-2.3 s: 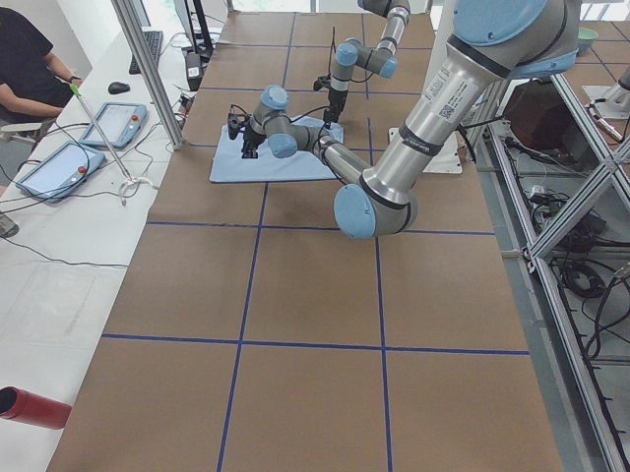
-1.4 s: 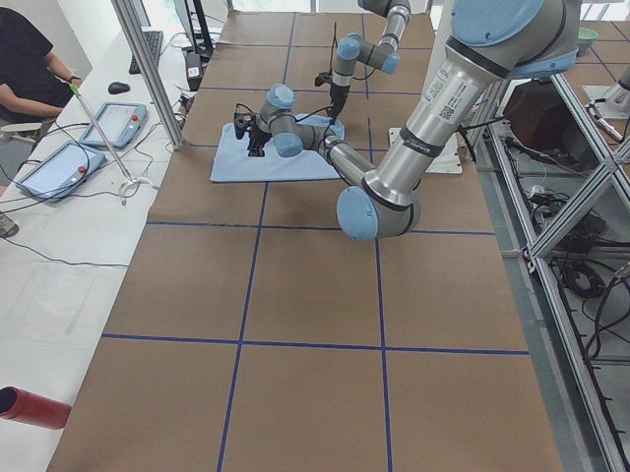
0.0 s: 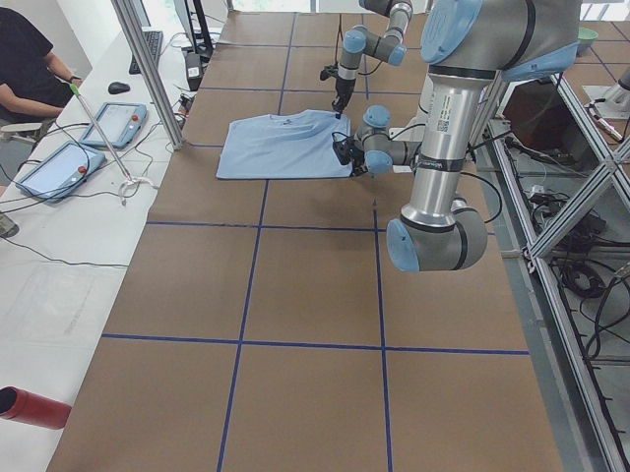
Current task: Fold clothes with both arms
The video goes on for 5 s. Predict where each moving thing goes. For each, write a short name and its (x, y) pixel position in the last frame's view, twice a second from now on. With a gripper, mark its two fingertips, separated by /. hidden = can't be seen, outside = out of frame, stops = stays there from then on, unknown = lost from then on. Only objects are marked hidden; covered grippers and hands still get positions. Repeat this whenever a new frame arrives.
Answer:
light blue shirt: (285, 147) (285, 146) (285, 146) (285, 146) (292, 143) (300, 140) (307, 137) (303, 139) (296, 141) (291, 141) (287, 141)
robot's left gripper: (351, 175)/(346, 165) (353, 178)/(347, 168) (353, 178)/(349, 170) (352, 171)/(352, 170) (354, 160)/(354, 160) (372, 126)/(372, 126) (340, 116)/(339, 116) (294, 132)/(294, 131) (254, 153)/(254, 150) (233, 163)/(233, 150) (236, 169)/(238, 154)
robot's right gripper: (338, 119)/(338, 118) (338, 119)/(338, 118) (338, 119)/(339, 118) (338, 118)/(338, 118) (342, 113)/(342, 113) (360, 93)/(361, 92) (329, 86)/(330, 86) (299, 93)/(300, 93) (268, 109)/(269, 108) (242, 90)/(251, 86) (249, 62)/(258, 56)

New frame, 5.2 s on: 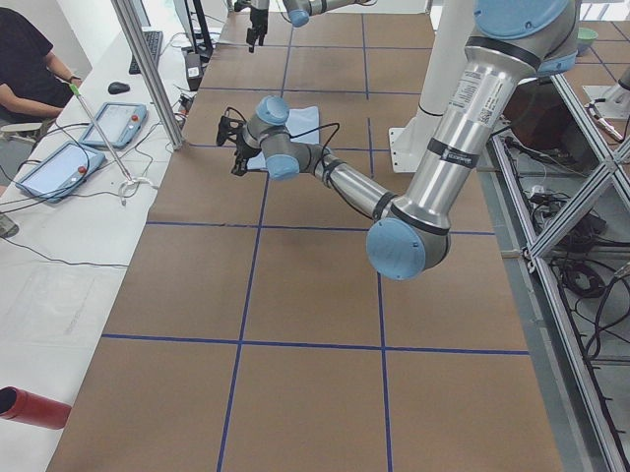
robot's left gripper: (229, 179)/(234, 163) (215, 240)/(230, 214) (250, 301)/(262, 268) (280, 321)/(287, 286) (284, 316)/(290, 282) (275, 315)/(283, 281) (266, 305)/(276, 272) stops
robot's right gripper: (257, 45)/(264, 38) (288, 18)/(291, 9) (309, 14)/(311, 6) (312, 16)/(315, 9) (317, 21)/(319, 13) (321, 23)/(323, 15) stops

